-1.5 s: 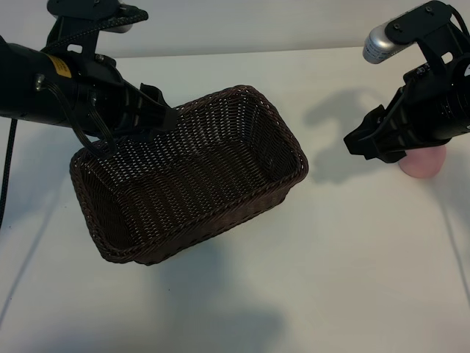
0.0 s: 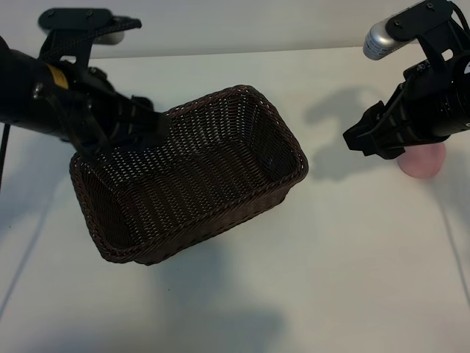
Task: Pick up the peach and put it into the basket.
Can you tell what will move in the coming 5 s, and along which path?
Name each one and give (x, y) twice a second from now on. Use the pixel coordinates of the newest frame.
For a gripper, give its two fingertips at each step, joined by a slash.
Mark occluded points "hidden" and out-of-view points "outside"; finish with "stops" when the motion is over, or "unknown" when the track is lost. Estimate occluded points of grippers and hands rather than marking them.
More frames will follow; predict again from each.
dark brown wicker basket: (189, 175) (189, 175) (189, 175) (189, 175) (189, 175) (190, 175) (200, 183) (209, 191) (219, 199) (212, 189) (205, 179)
robot's left gripper: (121, 130)/(160, 135) (31, 163)/(77, 157) (37, 193)/(79, 178) (70, 209)/(108, 195) (91, 215)/(127, 201) (97, 220)/(132, 206) (102, 222)/(131, 211) (107, 219)/(128, 211) (116, 213)/(137, 204) (96, 188)/(114, 178) (100, 174)/(116, 164)

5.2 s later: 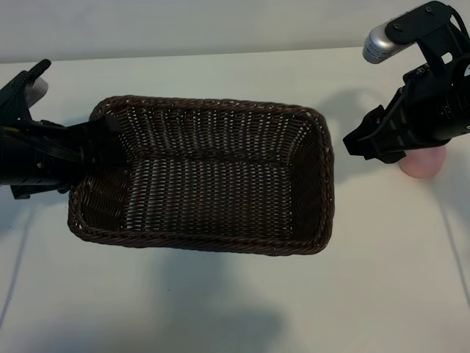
dark brown wicker basket: (203, 175) (212, 153) (222, 131) (244, 128) (252, 132) (253, 138) (254, 140) stops
robot's left gripper: (106, 167)/(121, 156) (106, 148)/(121, 137) (131, 124)/(146, 114) (159, 118)/(173, 108) (166, 127)/(180, 117) (168, 133)/(182, 123) (171, 139)/(184, 128) (167, 144)/(191, 125) (163, 130)/(193, 110) (148, 133)/(181, 119) (122, 117)/(159, 109)

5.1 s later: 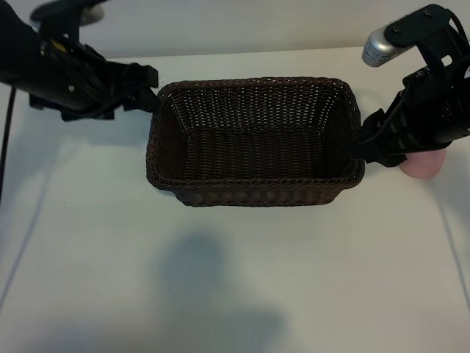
robot's left gripper: (117, 110)/(155, 103) (69, 91)/(110, 90) outside outside outside outside outside outside outside outside outside

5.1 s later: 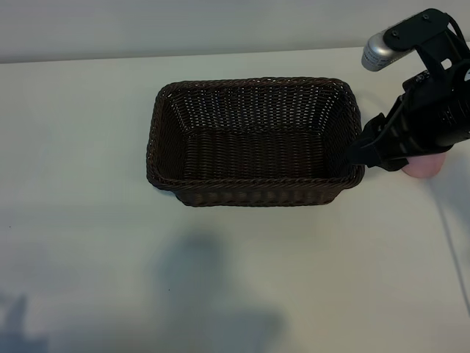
pink peach: (422, 156) (422, 156) (422, 156) (422, 156) (422, 156) (424, 147) (427, 136) (430, 126) (398, 121) (357, 117) (316, 114)
robot's right gripper: (366, 143)/(398, 127) (365, 139)/(398, 125) (397, 124)/(436, 115) (412, 139)/(452, 133) (428, 135)/(467, 134) (416, 156)/(452, 155) (430, 160)/(433, 160) (446, 126)/(448, 126) (464, 106)/(467, 105) (413, 105)/(416, 104) (334, 94)/(336, 93)

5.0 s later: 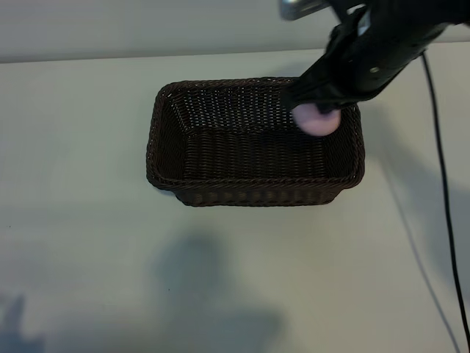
pink peach: (316, 114) (294, 137) (287, 155) stops
robot's right gripper: (334, 94)/(336, 93) (309, 120)/(311, 119) (302, 143)/(304, 142) (295, 146)/(310, 140) (281, 129)/(315, 116) (319, 98)/(354, 89) (441, 61)/outside outside outside outside outside

